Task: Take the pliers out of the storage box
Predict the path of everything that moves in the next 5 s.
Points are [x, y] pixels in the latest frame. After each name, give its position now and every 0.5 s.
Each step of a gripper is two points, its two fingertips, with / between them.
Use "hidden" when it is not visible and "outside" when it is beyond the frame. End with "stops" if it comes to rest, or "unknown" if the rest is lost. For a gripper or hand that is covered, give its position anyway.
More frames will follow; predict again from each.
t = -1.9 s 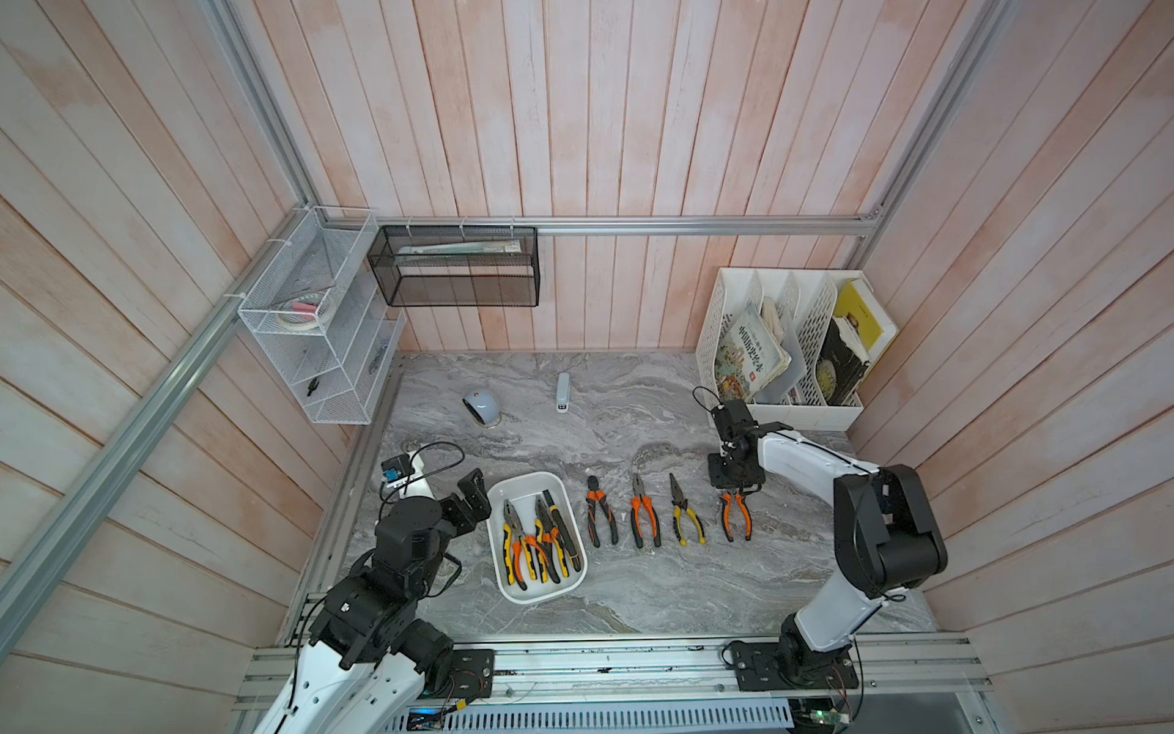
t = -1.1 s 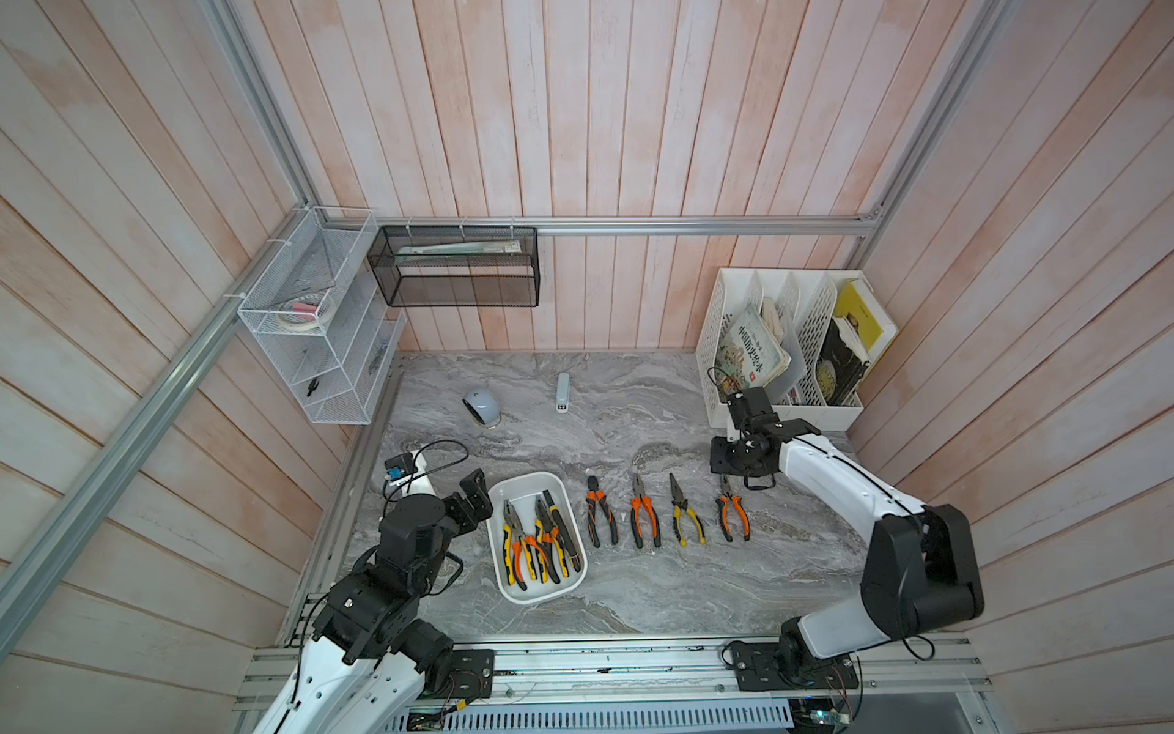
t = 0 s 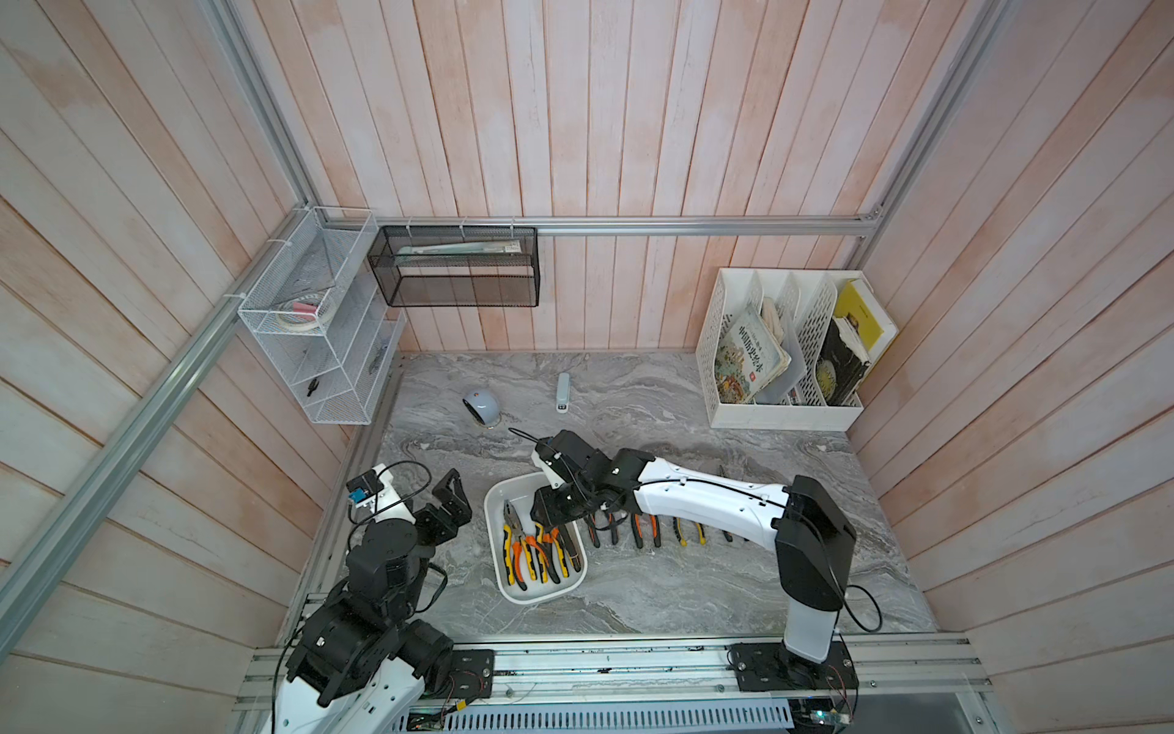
orange and grey long-nose pliers: [526, 549] [526, 549] [526, 548] [523, 540] [533, 517] [583, 514] [619, 530] [620, 560] [613, 572] stops
robot's left gripper: [410, 495]/[456, 472] [407, 497]/[453, 472] [407, 497]/[453, 472] [411, 496]/[457, 473] [418, 495]/[464, 473] [440, 492]/[487, 475] [458, 493]/[506, 481] stops
robot's right gripper: [532, 516]/[547, 511] [525, 545]/[538, 538] [530, 555]/[542, 547] [533, 553]/[538, 551] [539, 524]/[544, 522] [595, 512]/[600, 511] [635, 550]/[640, 549] [626, 566]/[630, 565] [620, 580]/[624, 579] stops

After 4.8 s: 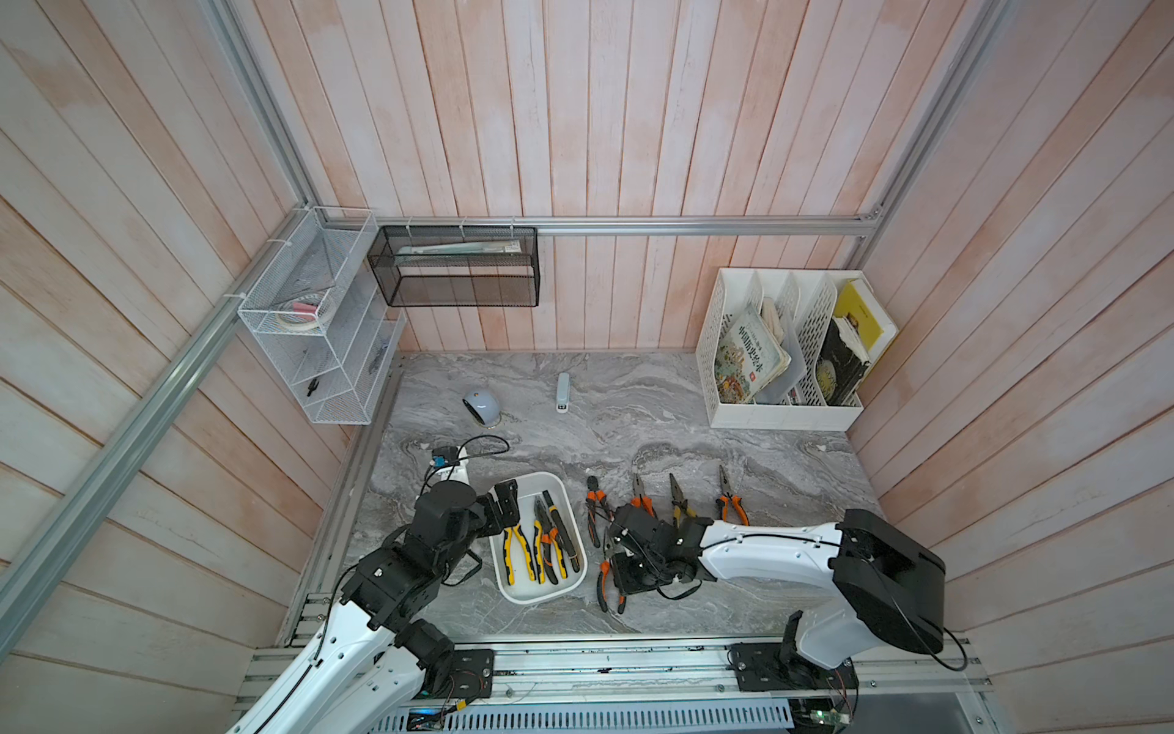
black and yellow pliers: [560, 528] [560, 528] [560, 528] [560, 528] [560, 528] [560, 528] [560, 528] [560, 528] [560, 528] [557, 504] [581, 470]
robot's right gripper: [616, 582]/[621, 581] [613, 580]/[617, 579] [611, 579]/[616, 578] [615, 580]/[620, 579] [621, 585]/[640, 582] [580, 519]/[602, 515] [552, 517]/[571, 511] [549, 529]/[566, 523] [548, 532]/[562, 527] [553, 528]/[561, 525] [564, 472]/[572, 470]

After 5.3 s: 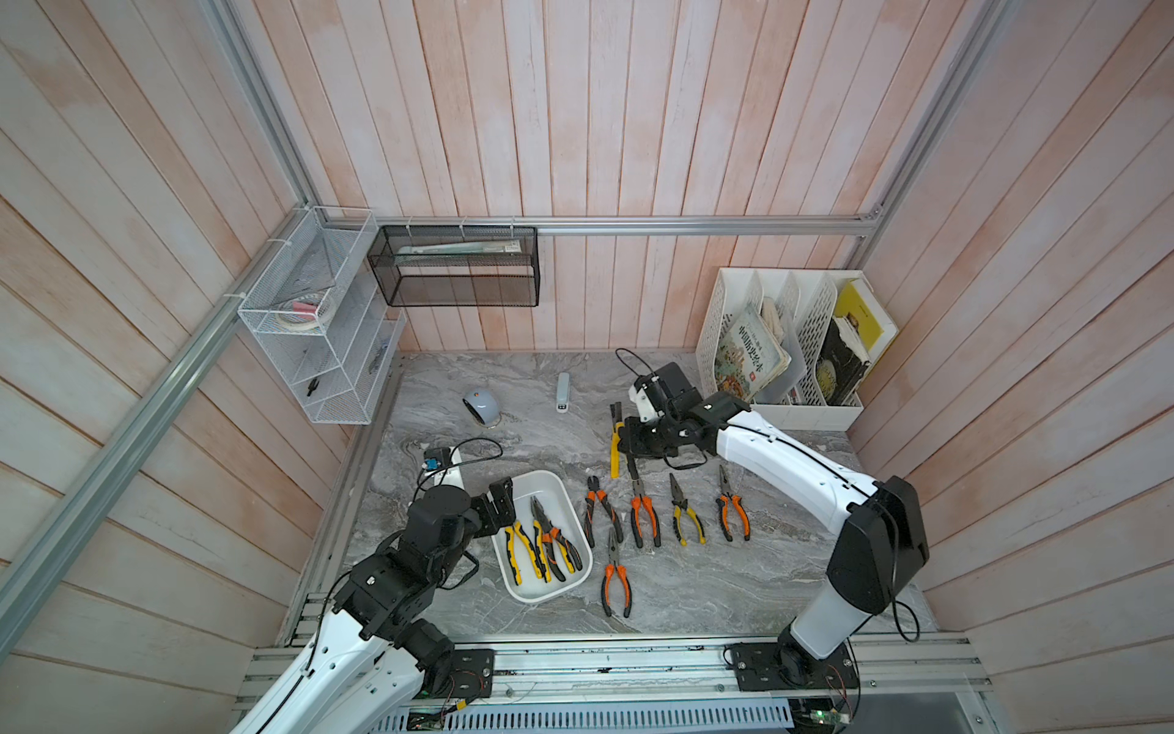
black and yellow pliers: [622, 442] [608, 432] [596, 427] [594, 439] [594, 439] [597, 439] [600, 439] [600, 439] [600, 439] hidden hidden
robot's right gripper: [617, 448]/[624, 448] [613, 420]/[619, 421] [591, 427]/[596, 428] [592, 441]/[597, 442] [590, 437]/[595, 439] [602, 440]/[618, 445] [599, 449]/[619, 452] [596, 501]/[616, 502] [593, 516]/[615, 517] [586, 488]/[611, 488] [589, 490]/[609, 489]

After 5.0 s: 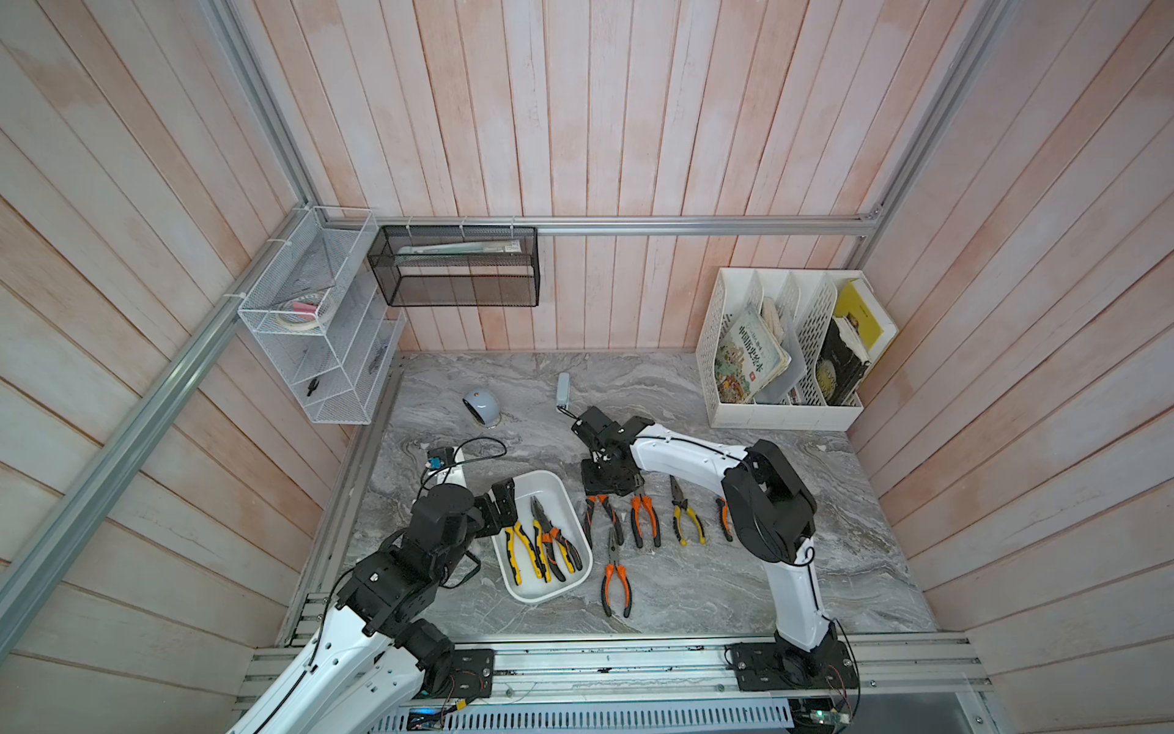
robot's left gripper: [464, 492]/[512, 482] [464, 492]/[512, 482] [464, 492]/[512, 482] [464, 492]/[512, 482] [464, 492]/[512, 482] [464, 492]/[512, 482] [464, 492]/[512, 482] [464, 492]/[512, 482] [464, 492]/[512, 482] [458, 518]/[504, 497] [459, 546]/[501, 518]
robot's right gripper: [588, 490]/[607, 489] [593, 489]/[602, 488] [601, 486]/[610, 485] [601, 487]/[622, 486] [598, 507]/[619, 507] [594, 562]/[603, 562] [595, 575]/[601, 575] [586, 573]/[593, 573] [569, 566]/[582, 564] [527, 534]/[542, 530] [534, 536]/[550, 531]

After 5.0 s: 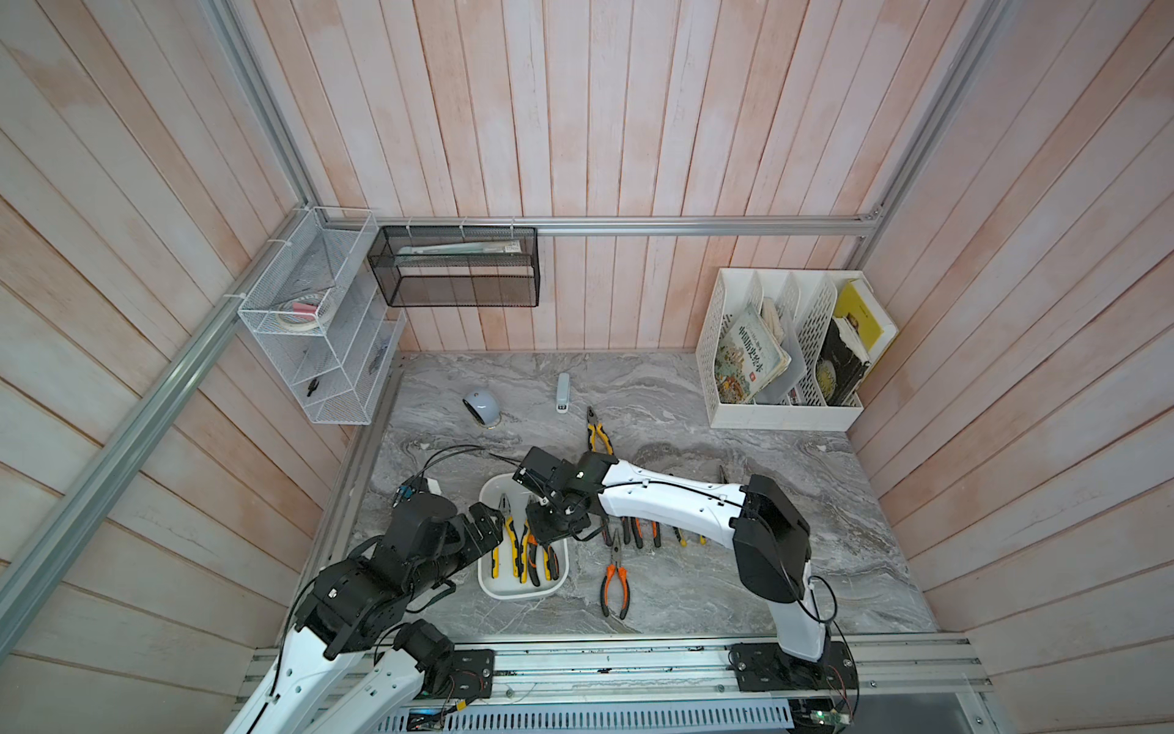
black and orange long-nose pliers: [539, 539] [539, 539] [539, 539] [544, 518] [603, 452] [675, 408] [661, 419] [640, 418] [635, 428] stops
robot's right gripper: [535, 536]/[551, 532] [534, 542]/[550, 537] [538, 549]/[550, 543] [541, 532]/[547, 529] [613, 444]/[619, 442] [690, 408]/[695, 407] [670, 415]/[675, 414] [636, 423]/[639, 422] [629, 415]/[647, 409] [614, 408]/[643, 407] [618, 418]/[637, 417]

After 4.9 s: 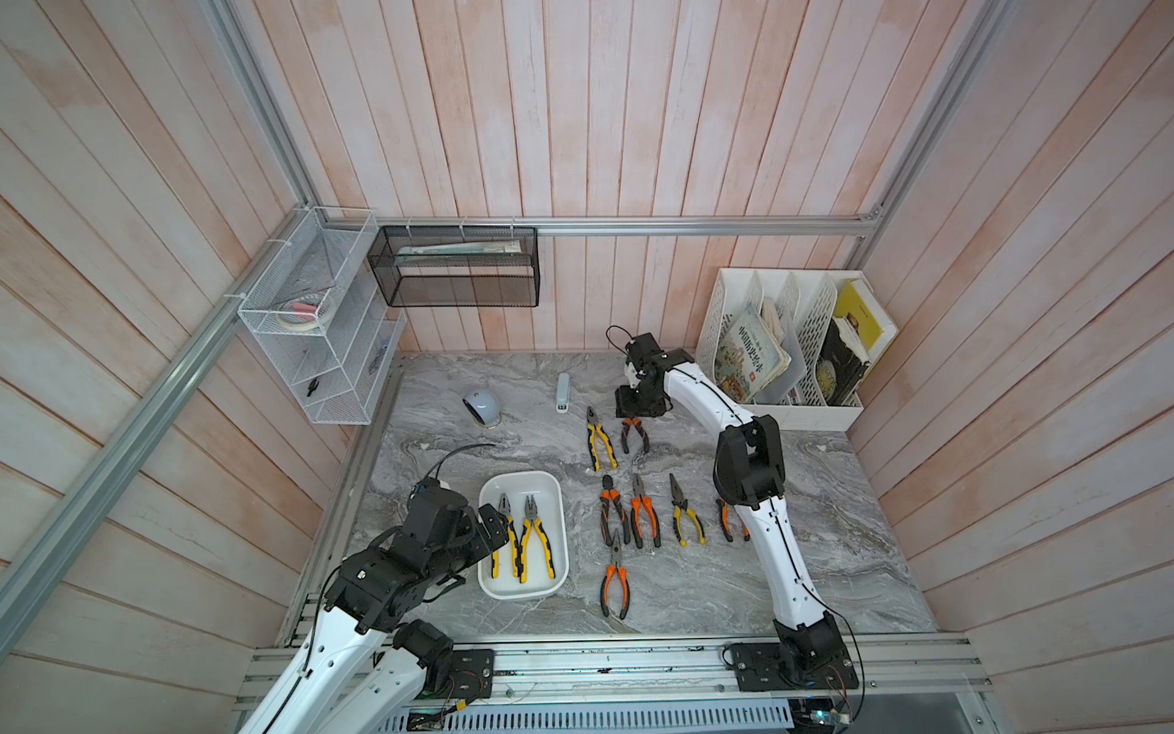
robot's right gripper: [616, 415]/[638, 414] [620, 420]/[632, 419] [617, 427]/[642, 425] [617, 427]/[645, 428] [617, 436]/[645, 438] [617, 444]/[643, 446] [615, 437]/[644, 437] [553, 474]/[581, 467] [527, 523]/[548, 516] [527, 551]/[546, 544] [526, 554]/[545, 546]

